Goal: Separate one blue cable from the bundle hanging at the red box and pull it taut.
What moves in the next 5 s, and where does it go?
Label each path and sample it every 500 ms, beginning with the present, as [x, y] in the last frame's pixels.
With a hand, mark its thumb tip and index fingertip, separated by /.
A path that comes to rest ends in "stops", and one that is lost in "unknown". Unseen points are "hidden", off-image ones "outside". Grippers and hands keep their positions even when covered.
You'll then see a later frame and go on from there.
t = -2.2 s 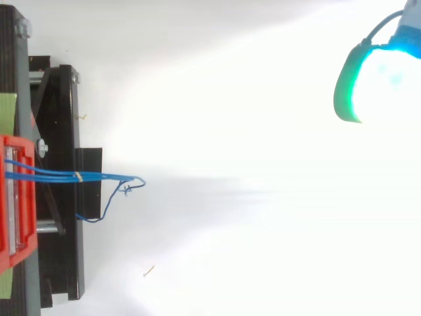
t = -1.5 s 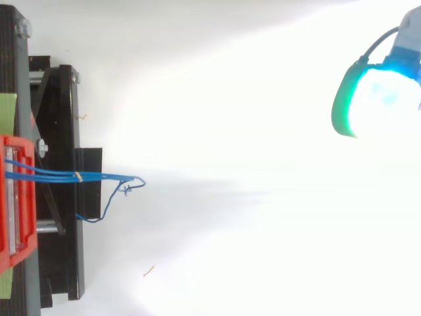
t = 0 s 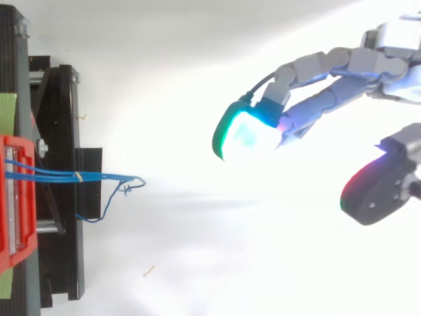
five-fingered robot hand: [339, 205]/[230, 163] [262, 204]/[179, 167] [185, 203]/[127, 170] [159, 200]/[110, 169] [135, 207]/[89, 179] [126, 219]/[80, 197] [125, 232]/[80, 216] [124, 229]/[82, 220] [123, 220]/[84, 215] [122, 213]/[86, 210] [117, 206]/[86, 211]

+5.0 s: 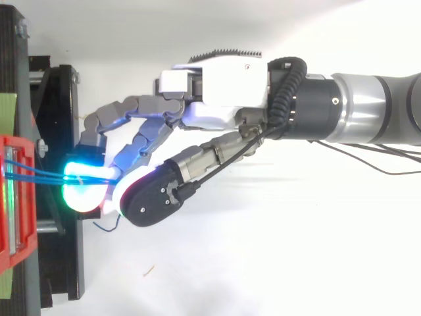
blue cable bundle: [82, 181] [83, 182] [85, 183] [87, 184] [88, 183] [90, 183] [90, 179] [91, 176] [92, 173] [90, 176] [92, 184]
five-fingered robot hand: [117, 206]/[86, 211] [114, 205]/[87, 214] [110, 204]/[88, 216] [107, 202]/[90, 217] [105, 200]/[92, 216] [103, 197]/[94, 216] [104, 191]/[94, 210] [106, 180]/[95, 200] [110, 172]/[97, 187] [109, 190]/[94, 197] [108, 207]/[93, 209]

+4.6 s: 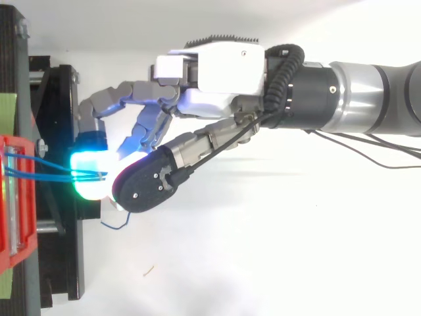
blue cable bundle: [90, 177] [93, 186] [95, 191] [97, 195] [100, 195] [102, 193] [101, 195] stops
five-fingered robot hand: [109, 195]/[93, 199] [108, 210]/[93, 211] [113, 221]/[99, 217] [120, 230]/[107, 222] [128, 235]/[114, 222] [124, 223]/[116, 220] [122, 226]/[117, 222] [128, 237]/[119, 223] [130, 235]/[122, 221] [126, 228]/[123, 221] [122, 223]/[122, 222]

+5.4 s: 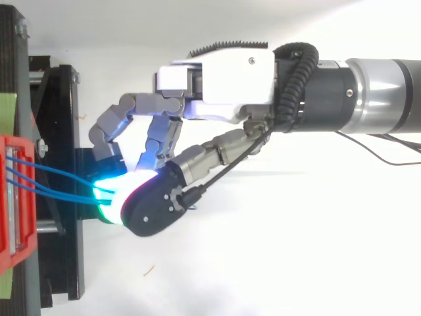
blue cable bundle: [101, 198] [103, 200] [102, 203] [102, 206] [101, 207] [101, 207] [101, 208] [101, 209] [101, 211] [99, 213] [99, 216]
five-fingered robot hand: [118, 219]/[122, 223] [109, 216]/[122, 223] [117, 229]/[122, 227] [124, 243]/[121, 231] [122, 244]/[122, 232] [117, 241]/[123, 233] [118, 243]/[123, 233] [119, 246]/[123, 234] [117, 243]/[122, 235] [111, 231]/[119, 238] [114, 245]/[117, 239]

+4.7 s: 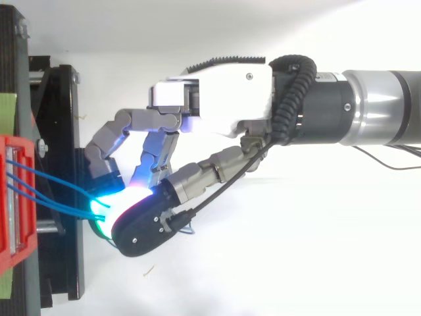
blue cable bundle: [99, 213] [99, 219] [99, 224] [98, 224] [97, 224] [96, 224] [95, 227] [94, 228] [92, 229] stops
five-fingered robot hand: [109, 238]/[117, 238] [116, 250]/[118, 240] [120, 259]/[118, 246] [120, 261]/[117, 247] [119, 260]/[117, 248] [115, 256]/[116, 249] [117, 262]/[114, 251] [121, 267]/[113, 252] [121, 267]/[112, 252] [123, 270]/[113, 253] [129, 276]/[115, 255]

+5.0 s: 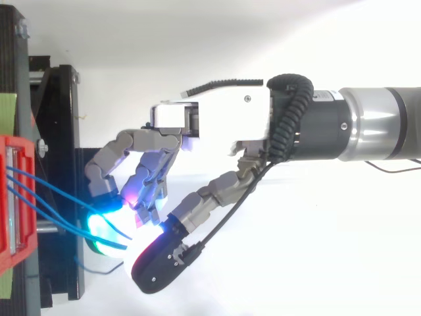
five-fingered robot hand: [129, 276]/[115, 255] [122, 269]/[111, 252] [116, 260]/[108, 247] [122, 266]/[110, 253] [137, 278]/[115, 257] [142, 281]/[112, 250] [133, 272]/[108, 246] [124, 262]/[106, 244] [119, 257]/[107, 242] [118, 256]/[109, 248] [119, 258]/[110, 252]

